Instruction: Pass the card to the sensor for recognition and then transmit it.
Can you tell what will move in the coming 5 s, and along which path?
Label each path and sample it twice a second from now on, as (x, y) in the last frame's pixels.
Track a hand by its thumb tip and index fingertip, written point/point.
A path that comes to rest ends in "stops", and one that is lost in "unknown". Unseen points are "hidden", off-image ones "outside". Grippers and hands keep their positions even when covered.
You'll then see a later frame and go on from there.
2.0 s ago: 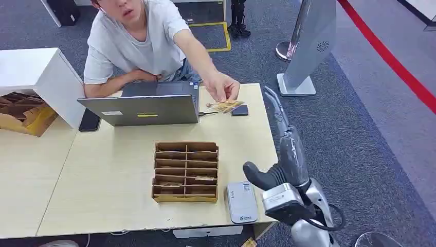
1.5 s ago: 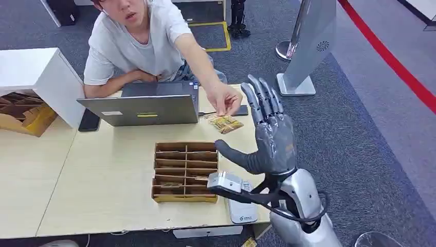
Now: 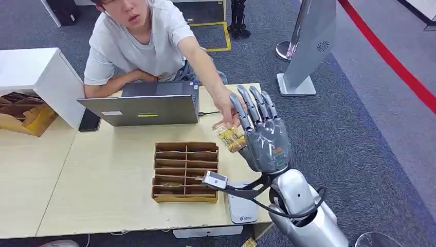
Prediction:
yellow printed card: (231, 136) (232, 134) (233, 132) (234, 130) (234, 131) (226, 142) (217, 159) (221, 161) (225, 165) (229, 169) (234, 173)
grey robot hand: (236, 145)/(232, 96) (238, 141)/(233, 105) (239, 138)/(235, 115) (240, 135)/(236, 125) (239, 136)/(236, 126) (232, 146)/(229, 136) (223, 160)/(223, 149) (226, 162)/(228, 148) (230, 166)/(233, 152) (233, 170)/(236, 156) (237, 175)/(240, 160)
human hand on the right: (221, 122)/(228, 126) (204, 106)/(211, 111) (187, 89)/(193, 96) (170, 72)/(175, 81) (169, 74)/(175, 83) (166, 76)/(174, 85) stops

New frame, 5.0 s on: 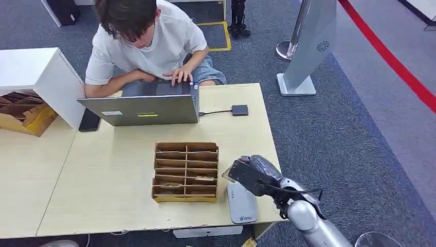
yellow printed card: (234, 173) (236, 182) (238, 186) (238, 188) (239, 189) (239, 190) (240, 190) (241, 188) (241, 186) (239, 185) (238, 184)
grey robot hand: (237, 175)/(240, 160) (240, 181)/(242, 166) (241, 185)/(243, 170) (241, 187)/(243, 172) (242, 188)/(243, 174) (242, 189)/(244, 175) (242, 190)/(244, 175) (242, 189)/(243, 176) (242, 189)/(243, 176) (241, 188)/(241, 175) (240, 187)/(239, 174)
human hand on the right: (164, 74)/(173, 85) (164, 74)/(172, 85) (164, 74)/(173, 86) (164, 75)/(174, 87) (163, 75)/(173, 87) (163, 75)/(173, 87) (163, 74)/(172, 85) (164, 73)/(172, 79) (164, 72)/(171, 72) (164, 74)/(170, 76) (163, 77)/(170, 80)

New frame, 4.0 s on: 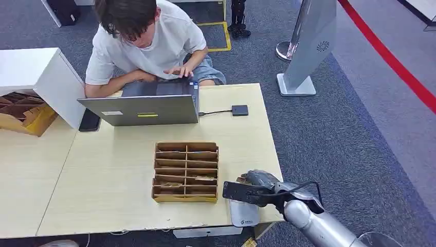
yellow printed card: (241, 186) (239, 185) (238, 184) (236, 181) (235, 172) (234, 162) (232, 150) (231, 137) (233, 129) (238, 122) (224, 115)
grey robot hand: (242, 189)/(243, 176) (241, 188)/(241, 175) (240, 187)/(239, 174) (239, 184)/(237, 171) (239, 174)/(238, 161) (239, 164)/(238, 151) (237, 152)/(237, 141) (234, 141)/(235, 130) (238, 132)/(240, 122) (242, 126)/(243, 116) (234, 131)/(238, 111)
human hand on the right: (164, 72)/(171, 72) (164, 74)/(170, 76) (163, 77)/(170, 80) (164, 78)/(170, 82) (167, 73)/(176, 76) (171, 67)/(182, 70) (189, 80)/(200, 92) (211, 103)/(220, 127) (214, 118)/(219, 134) (221, 126)/(220, 134) (212, 117)/(215, 123)

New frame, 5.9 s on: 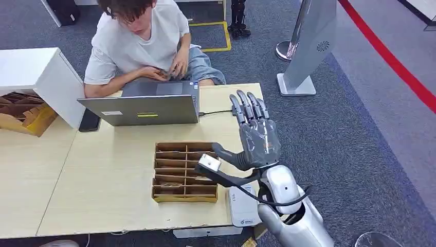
grey robot hand: (215, 145)/(232, 96) (222, 146)/(226, 98) (223, 146)/(225, 99) (219, 150)/(221, 102) (210, 159)/(209, 111) (204, 165)/(200, 118) (203, 167)/(197, 122) (203, 168)/(196, 125) (204, 170)/(197, 128) stops
human hand on the right: (170, 70)/(172, 76) (166, 72)/(167, 81) (169, 63)/(167, 71) (162, 76)/(169, 86) (160, 79)/(169, 91) (162, 69)/(165, 80) (163, 68)/(166, 79) (164, 68)/(167, 80) (164, 69)/(169, 79) stops

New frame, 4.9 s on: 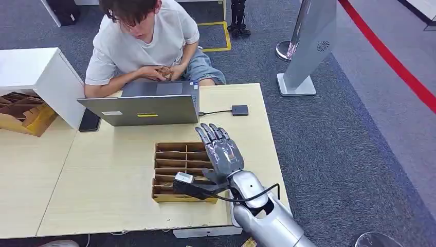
grey robot hand: (204, 171)/(197, 128) (203, 166)/(197, 136) (201, 162)/(197, 143) (201, 161)/(197, 144) (200, 161)/(195, 141) (199, 163)/(194, 143) (201, 164)/(196, 145) (201, 163)/(197, 147) (203, 159)/(200, 149) (203, 156)/(200, 148) (202, 153)/(199, 146)
human hand on the right: (166, 71)/(171, 80) (167, 71)/(170, 78) (168, 71)/(170, 77) (168, 70)/(169, 77) (166, 70)/(168, 78) (160, 71)/(167, 79) (154, 66)/(161, 79) (157, 66)/(161, 80) (160, 66)/(162, 79) (159, 66)/(161, 78) (158, 65)/(159, 77)

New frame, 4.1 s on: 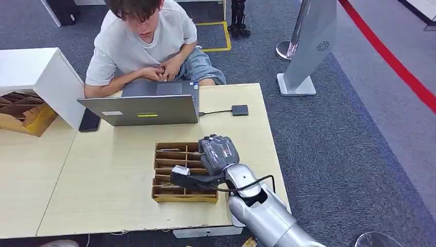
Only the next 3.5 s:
yellow printed card: (201, 154) (200, 152) (199, 151) (198, 149) (194, 142) (190, 135) (187, 130) (185, 124)
grey robot hand: (203, 158)/(200, 150) (203, 155)/(200, 148) (202, 153)/(199, 145) (202, 150)/(199, 143) (200, 145)/(197, 137) (198, 139)/(195, 132) (198, 134)/(195, 127) (198, 129)/(195, 122)
human hand on the left: (163, 70)/(161, 78) (162, 69)/(160, 78) (161, 68)/(159, 77) (160, 67)/(158, 77) (159, 67)/(160, 76) (159, 67)/(162, 75) (154, 70)/(157, 78) (153, 72)/(156, 79)
human hand on the right: (160, 66)/(162, 79) (159, 66)/(161, 78) (158, 65)/(159, 76) (157, 65)/(157, 75) (163, 59)/(166, 67) (169, 53)/(175, 58) (196, 80)/(204, 90) (194, 97)/(204, 105)

